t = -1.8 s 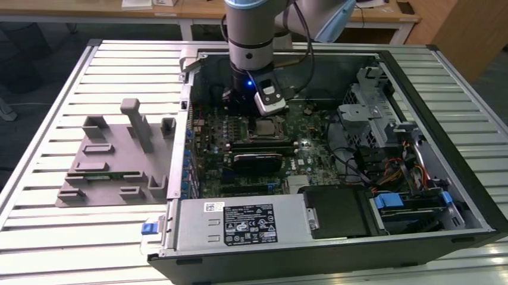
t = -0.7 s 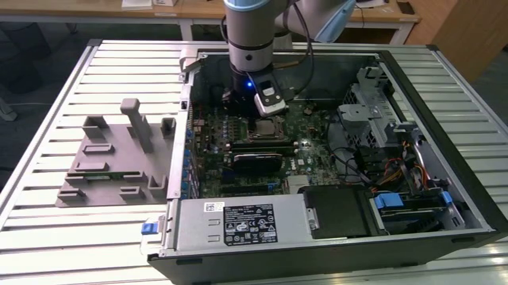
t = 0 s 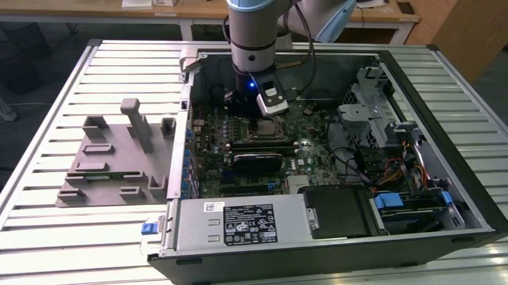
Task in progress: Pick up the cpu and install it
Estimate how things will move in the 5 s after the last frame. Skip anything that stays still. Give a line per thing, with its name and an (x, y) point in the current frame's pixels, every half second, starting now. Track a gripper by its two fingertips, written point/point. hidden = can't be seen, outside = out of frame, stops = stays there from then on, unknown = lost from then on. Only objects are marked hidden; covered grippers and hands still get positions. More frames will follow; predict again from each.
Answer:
gripper: (253, 130)/(253, 130) (254, 130)/(254, 130) (254, 128)/(254, 128) (254, 124)/(254, 124) (255, 124)/(254, 124) (256, 124)/(255, 124) (260, 124)/(260, 124) (265, 124)/(264, 124) (267, 123)/(267, 123) (268, 120)/(267, 120) (268, 118)/(268, 118)

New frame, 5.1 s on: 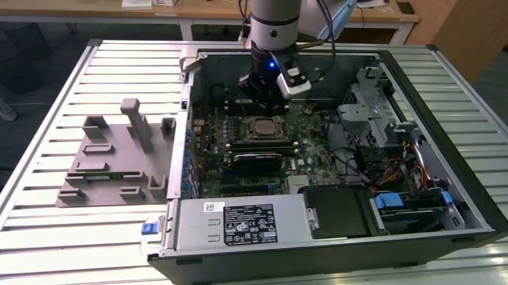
gripper: (268, 118)/(268, 118) (268, 118)/(268, 118) (268, 118)/(268, 118) (266, 118)/(265, 118) (261, 118)/(261, 118) (254, 118)/(254, 117) (246, 117)/(246, 117) (241, 117)/(240, 117) (237, 115)/(236, 115) (235, 112)/(235, 112) (235, 106)/(235, 106)

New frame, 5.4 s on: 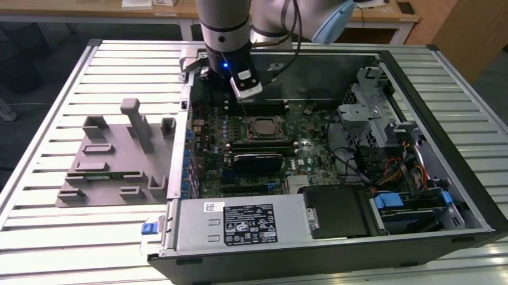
metal CPU socket lever: (242, 106) (247, 108) (252, 109) (257, 111) stops
gripper: (235, 105)/(235, 105) (238, 105)/(238, 105) (244, 105)/(244, 105) (250, 105)/(250, 105) (256, 105)/(256, 105) (257, 105)/(257, 105) (258, 106)/(257, 106) (258, 108)/(258, 108) (260, 110)/(259, 110) (261, 112)/(261, 112) (264, 113)/(264, 113)

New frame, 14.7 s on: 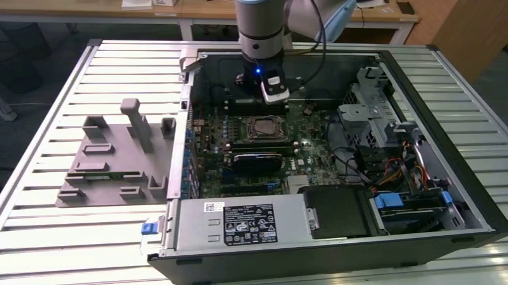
gripper: (265, 111)/(265, 111) (263, 113)/(263, 113) (262, 116)/(262, 116) (263, 116)/(262, 116) (262, 120)/(262, 120) (262, 124)/(262, 123) (264, 127)/(263, 127) (266, 127)/(265, 127) (266, 126)/(266, 126) (266, 122)/(266, 122) (267, 121)/(266, 121)

